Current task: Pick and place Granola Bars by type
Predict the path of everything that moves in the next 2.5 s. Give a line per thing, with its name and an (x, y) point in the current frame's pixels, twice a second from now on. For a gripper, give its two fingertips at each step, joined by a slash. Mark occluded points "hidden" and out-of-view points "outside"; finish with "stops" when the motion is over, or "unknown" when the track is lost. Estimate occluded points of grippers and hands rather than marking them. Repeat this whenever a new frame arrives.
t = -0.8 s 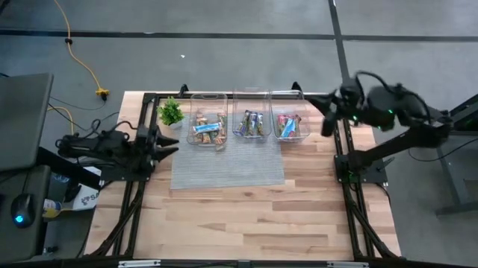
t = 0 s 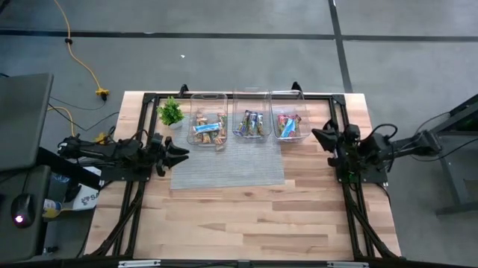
robot's left gripper: (189, 152)/(188, 157) (189, 149)/(188, 153) (189, 145)/(189, 151) (191, 157)/(190, 164) (193, 166)/(191, 173) (193, 166)/(191, 173)
robot's right gripper: (312, 130)/(312, 130) (312, 135)/(312, 135) (304, 142)/(304, 142) (298, 152)/(298, 152) stops

